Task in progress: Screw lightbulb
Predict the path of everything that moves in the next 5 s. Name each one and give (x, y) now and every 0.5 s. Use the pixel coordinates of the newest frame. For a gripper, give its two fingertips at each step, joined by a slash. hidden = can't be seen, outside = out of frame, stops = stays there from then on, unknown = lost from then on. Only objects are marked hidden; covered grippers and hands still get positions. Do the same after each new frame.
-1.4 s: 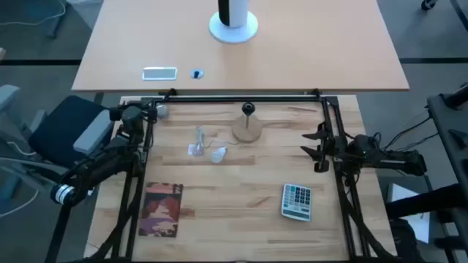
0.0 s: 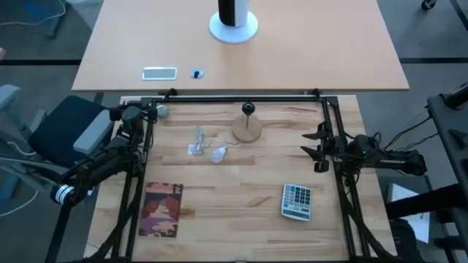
robot's left gripper: (125, 102)/(140, 103) (125, 102)/(140, 103) (123, 100)/(138, 102) (141, 94)/(154, 99) (165, 106)/(167, 122) (218, 121)/(219, 139) (226, 140)/(231, 157) (237, 146)/(239, 163) (240, 148)/(242, 164) (240, 146)/(244, 163) (224, 132)/(232, 145)
robot's right gripper: (300, 146)/(302, 135) (300, 146)/(302, 135) (301, 146)/(301, 136) (300, 146)/(301, 136) (299, 140)/(300, 131) (286, 135)/(288, 126) (284, 140)/(285, 131) (282, 141)/(284, 131) (279, 138)/(281, 130) (278, 140)/(280, 131) (276, 142)/(279, 133)

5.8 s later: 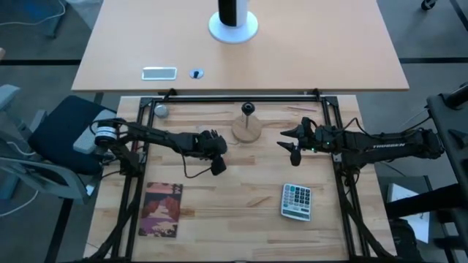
white light bulb: hidden hidden hidden (226, 157) (233, 156) (241, 154) (246, 153) (248, 153) (249, 153) (248, 152) (247, 149)
robot's left gripper: (216, 149)/(221, 159) (216, 151)/(220, 161) (220, 157)/(222, 167) (226, 154)/(227, 165) (240, 148)/(238, 160) (241, 139)/(235, 149) (246, 142)/(239, 150) (253, 145)/(245, 153) (252, 144)/(245, 151) (252, 142)/(246, 151) (249, 139)/(245, 151)
robot's right gripper: (277, 142)/(280, 134) (277, 142)/(280, 134) (278, 144)/(280, 135) (278, 144)/(280, 135) (275, 143)/(277, 134) (266, 145)/(268, 136) (257, 152)/(257, 142) (254, 154)/(254, 144) (253, 153)/(253, 149) stops

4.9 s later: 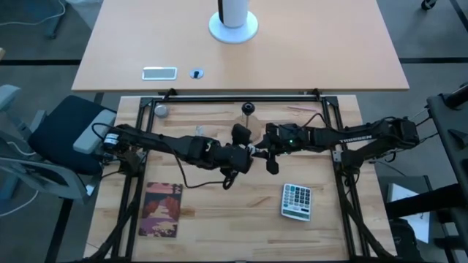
white light bulb: (247, 150) (247, 145) (248, 146) (248, 146) (248, 143) (242, 121) (237, 101) (240, 100) (243, 99) (244, 101) (244, 107)
robot's left gripper: (251, 140)/(247, 151) (236, 134)/(237, 148) (242, 138)/(243, 155) (247, 137)/(248, 154) (248, 137)/(249, 151) (239, 107)/(239, 121) (243, 93)/(241, 105) (243, 92)/(240, 104) (246, 91)/(243, 104) (246, 93)/(244, 105) (246, 97)/(244, 109)
robot's right gripper: (251, 154)/(251, 150) (250, 149)/(251, 145) (250, 150)/(251, 146) (250, 150)/(251, 145) (250, 149)/(251, 144) (255, 142)/(258, 134) (262, 138)/(265, 133) (266, 131)/(267, 128) (253, 123)/(257, 117) (244, 119)/(247, 112) (244, 122)/(244, 122)

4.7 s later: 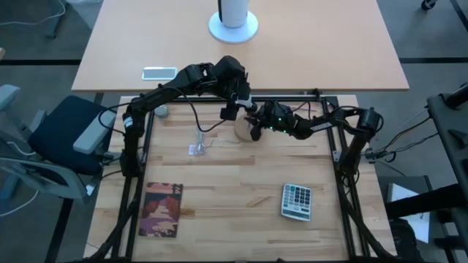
white light bulb: (244, 101) (244, 111) (242, 121) (243, 122) (244, 123) (246, 122) (246, 122) (246, 123) (245, 121) (247, 121) (250, 121)
lamp with round wooden base and black socket: (249, 123) (246, 134) (242, 143) (243, 144) stops
robot's left gripper: (246, 93)/(244, 105) (246, 104)/(243, 116) (244, 115)/(241, 128) (244, 116)/(242, 129) (245, 115)/(243, 128) (247, 114)/(245, 127) (248, 114)/(247, 128) (248, 113)/(246, 128) (248, 107)/(246, 124) (249, 111)/(247, 126) (250, 111)/(248, 127)
robot's right gripper: (245, 117)/(246, 115) (242, 129)/(242, 128) (238, 141)/(239, 138) (244, 144)/(247, 136) (258, 134)/(260, 126) (249, 131)/(252, 120) (242, 128)/(245, 119) (242, 127)/(244, 120) (242, 126)/(245, 120) (244, 127)/(247, 121) (244, 132)/(248, 121)

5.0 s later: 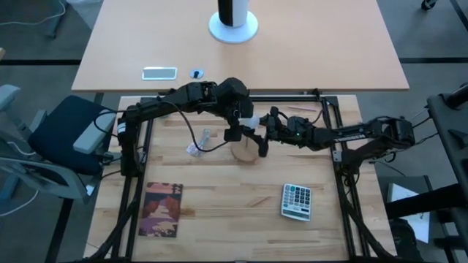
robot's right gripper: (244, 132)/(248, 121) (249, 129)/(253, 119) (249, 128)/(250, 122) (249, 128)/(250, 124) (248, 131)/(250, 124) (256, 131)/(258, 122) (256, 131)/(259, 122) (257, 131)/(259, 122) (257, 129)/(260, 120) (258, 129)/(261, 121) (257, 124)/(260, 116)

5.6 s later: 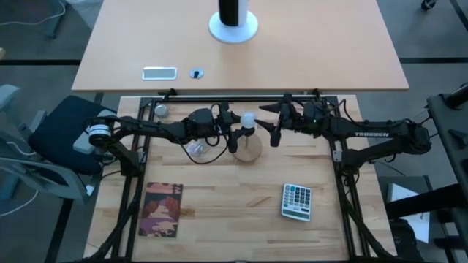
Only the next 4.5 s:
robot's left gripper: (249, 120)/(252, 128) (249, 120)/(251, 128) (249, 120)/(251, 128) (249, 120)/(251, 128) (249, 120)/(251, 128) (249, 121)/(251, 128) (247, 121)/(250, 132) (237, 117)/(240, 129) (241, 118)/(244, 127) (242, 121)/(242, 124)
robot's right gripper: (255, 119)/(259, 107) (247, 125)/(251, 111) (250, 120)/(254, 108) (252, 111)/(253, 108) (249, 114)/(249, 114) stops

